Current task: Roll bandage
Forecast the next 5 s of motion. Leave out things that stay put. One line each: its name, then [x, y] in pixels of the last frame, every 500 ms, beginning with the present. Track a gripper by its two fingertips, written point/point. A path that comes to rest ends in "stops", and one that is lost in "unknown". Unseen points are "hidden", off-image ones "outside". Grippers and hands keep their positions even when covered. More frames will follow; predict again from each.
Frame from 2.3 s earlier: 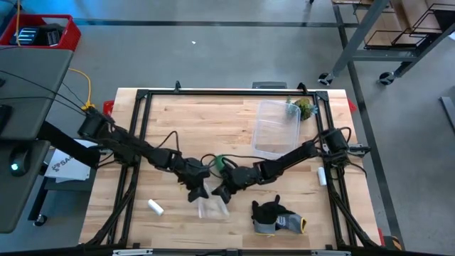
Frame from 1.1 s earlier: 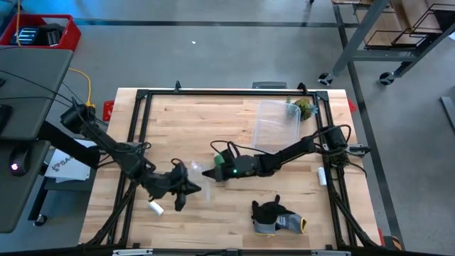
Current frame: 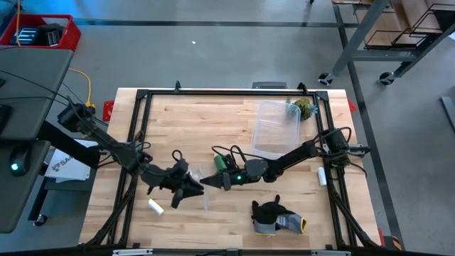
clear plastic bag: [198, 188] [196, 186] [198, 187] [198, 184] [196, 183] [197, 183] [196, 182] [196, 181] [197, 181] [198, 178] [198, 174]
robot's left gripper: [204, 189]/[204, 193] [198, 189]/[198, 194] [203, 188]/[204, 191] [203, 186]/[205, 189] [197, 186]/[197, 189] [203, 185]/[203, 188] [198, 187]/[198, 190] [202, 184]/[203, 187] [203, 183]/[203, 187] [203, 181]/[204, 185] [207, 177]/[208, 180]

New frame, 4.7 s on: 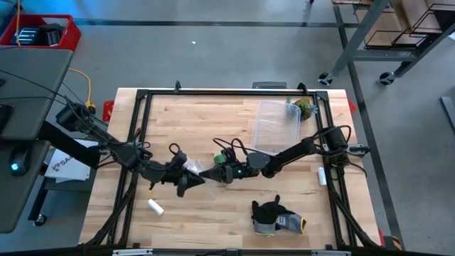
clear plastic bag: [198, 177] [198, 172] [195, 168] [194, 173] [194, 177] [195, 180] [197, 180] [201, 182] [206, 189] [212, 193] [210, 197]
robot's left gripper: [204, 178]/[205, 181] [207, 176]/[207, 179] [197, 169]/[198, 173] [186, 168]/[186, 172] [192, 181]/[193, 185] [193, 186]/[193, 192] [196, 180]/[196, 189] [198, 184]/[199, 192] [203, 182]/[204, 190] [204, 188]/[205, 196] [201, 196]/[201, 196]

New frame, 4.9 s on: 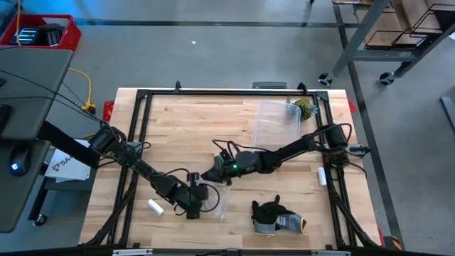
clear plastic bag: [212, 199] [202, 190] [184, 149] [185, 150] [182, 141] [185, 138] [188, 134] [184, 136] [179, 134] [177, 137] [180, 143]
robot's left gripper: [201, 196]/[201, 196] [190, 188]/[190, 188] [176, 151]/[176, 151] [187, 155]/[187, 155] [178, 146]/[178, 146] [183, 143]/[183, 143] [188, 141]/[188, 141] [185, 140]/[185, 140] [179, 139]/[179, 139] [177, 145]/[177, 145] [183, 150]/[183, 150]
robot's right gripper: [201, 176]/[203, 178] [218, 177]/[219, 177] [220, 157]/[222, 153] [187, 152]/[191, 142] [191, 156]/[196, 145] [187, 148]/[191, 135] [188, 145]/[192, 135] [191, 143]/[191, 143] [192, 143]/[192, 143] [186, 144]/[190, 132] [184, 149]/[186, 139]

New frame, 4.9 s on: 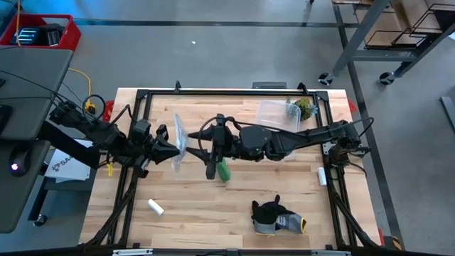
clear plastic bag: [179, 143] [182, 144] [181, 141] [182, 147] [182, 150] [180, 149] [181, 149] [183, 149] [184, 152] [184, 158] [186, 163]
robot's left gripper: [182, 151]/[182, 151] [182, 146]/[182, 146] [177, 147]/[177, 147] [172, 137]/[172, 137] [175, 154]/[175, 154] [172, 151]/[172, 151] [175, 150]/[175, 150] [180, 151]/[180, 151] [177, 144]/[177, 151] [166, 131]/[164, 144] [179, 141]/[177, 156]
robot's right gripper: [184, 148]/[187, 137] [188, 146]/[188, 146] [190, 154]/[190, 154] [200, 167]/[200, 167] [197, 150]/[198, 147] [196, 143]/[200, 136] [195, 144]/[198, 137] [191, 147]/[193, 142] [192, 143]/[192, 143] [192, 147]/[192, 147] [192, 158]/[192, 158]

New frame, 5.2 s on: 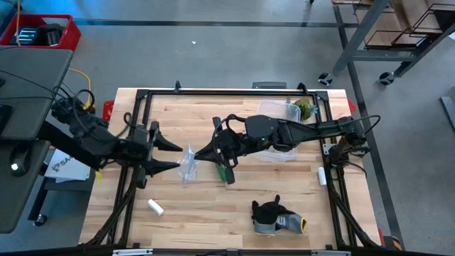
clear plastic bag: [188, 164] [188, 160] [189, 154] [179, 151] [179, 148] [182, 143] [188, 138] [188, 137] [185, 139] [188, 155] [196, 173]
robot's left gripper: [182, 149]/[180, 163] [190, 149]/[190, 162] [188, 151]/[188, 151] [175, 149]/[175, 149] [173, 142]/[173, 142] [175, 141]/[175, 141] [184, 135]/[184, 135] [187, 134]/[187, 134] [181, 131]/[181, 131] [177, 143]/[177, 148] [173, 150]/[173, 150]
robot's right gripper: [192, 157]/[192, 157] [193, 152]/[193, 152] [195, 158]/[195, 158] [200, 158]/[200, 158] [198, 149]/[198, 149] [196, 150]/[198, 139] [198, 148]/[200, 136] [199, 142]/[202, 130] [200, 139]/[200, 138] [201, 139]/[201, 139] [208, 143]/[209, 136]

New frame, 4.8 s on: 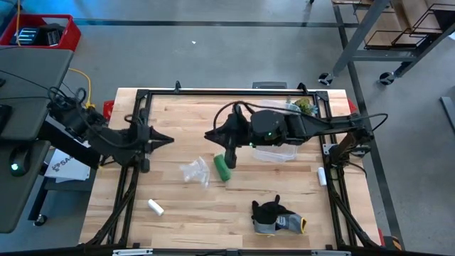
clear plastic bag: [196, 172] [196, 174] [196, 175] [196, 174] [192, 169] [190, 160] [197, 155] [201, 151] [196, 150] [185, 150] [174, 149]
robot's left gripper: [175, 139]/[175, 140] [184, 167]/[184, 169] [204, 174]/[202, 182] [201, 174]/[199, 182] [202, 172]/[202, 172] [189, 149]/[189, 149] [202, 157]/[202, 157] [204, 155]/[204, 155] [197, 147]/[197, 147] [185, 153]/[185, 153] [182, 138]/[182, 138]
robot's right gripper: [205, 137]/[205, 135] [235, 159]/[239, 149] [259, 191]/[263, 182] [262, 202]/[266, 194] [258, 201]/[262, 194] [218, 171]/[220, 162] [208, 159]/[209, 154] [205, 152]/[205, 148] [206, 151]/[206, 151] [206, 152]/[206, 151] [190, 154]/[193, 142]

